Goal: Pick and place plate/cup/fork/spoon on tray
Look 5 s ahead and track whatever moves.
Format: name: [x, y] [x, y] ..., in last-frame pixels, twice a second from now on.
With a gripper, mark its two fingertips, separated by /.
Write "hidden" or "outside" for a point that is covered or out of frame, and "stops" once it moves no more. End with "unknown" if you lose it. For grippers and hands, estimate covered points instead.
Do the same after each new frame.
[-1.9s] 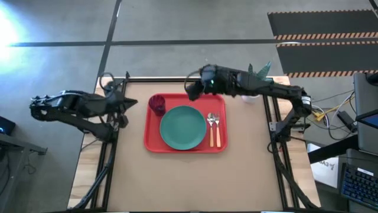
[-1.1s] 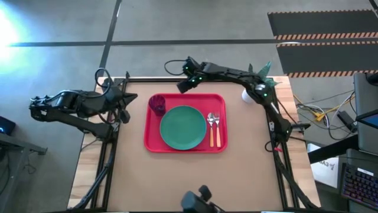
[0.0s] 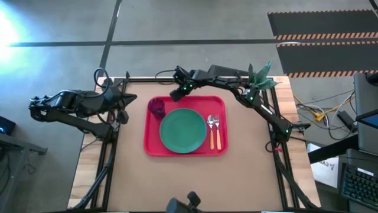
red tray: [185, 126] [186, 134] [186, 137] [186, 138] [186, 138] [186, 138] [186, 138] [186, 138] [187, 138] stops
green plate: [183, 131] [182, 140] [183, 143] [183, 144] [183, 144] [183, 144] [183, 144] [183, 144] [184, 144] [186, 144] [187, 144]
purple cup: [157, 108] [155, 117] [155, 119] [155, 120] [155, 120] [155, 120] [155, 120] [155, 120] [156, 120] stops
spoon with wooden handle: [211, 131] [212, 140] [213, 143] [213, 144] [213, 144] [213, 144] [213, 144] [213, 144] [213, 144] stops
fork with wooden handle: [218, 132] [219, 140] [219, 143] [219, 144] [219, 144] [219, 144] [219, 144] [219, 144] [220, 144] stops
robot's left gripper: [138, 96]/[138, 96] [138, 96]/[138, 96] [138, 98]/[138, 98] [138, 98]/[138, 98] [137, 100]/[137, 100] [132, 99]/[132, 99] [129, 99]/[129, 99] [129, 129]/[129, 129] [138, 140]/[138, 140] [144, 141]/[144, 141] [148, 141]/[148, 141]
robot's right gripper: [179, 95]/[179, 95] [178, 102]/[178, 102] [180, 105]/[181, 105] [180, 106]/[180, 106] [187, 93]/[187, 93] [199, 68]/[199, 68] [212, 89]/[212, 89] [208, 86]/[208, 86] [217, 76]/[217, 76] stops

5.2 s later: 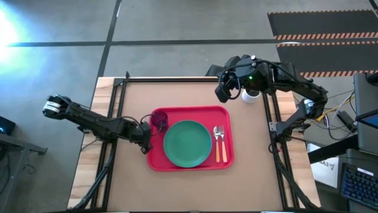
robot's left gripper: [148, 140]/[148, 140] [151, 121]/[151, 121] [138, 111]/[138, 111] [133, 109]/[133, 109] [138, 115]/[138, 115] [139, 117]/[139, 117] [136, 146]/[136, 146] [133, 156]/[133, 156] [135, 158]/[135, 158] stops
robot's right gripper: [217, 76]/[217, 76] [208, 78]/[208, 78] [218, 97]/[218, 96] [231, 115]/[231, 115] [242, 125]/[242, 125] [243, 120]/[243, 120] [244, 130]/[244, 130] [243, 145]/[243, 145] [242, 145]/[242, 145] [239, 140]/[239, 140] [239, 140]/[239, 140]

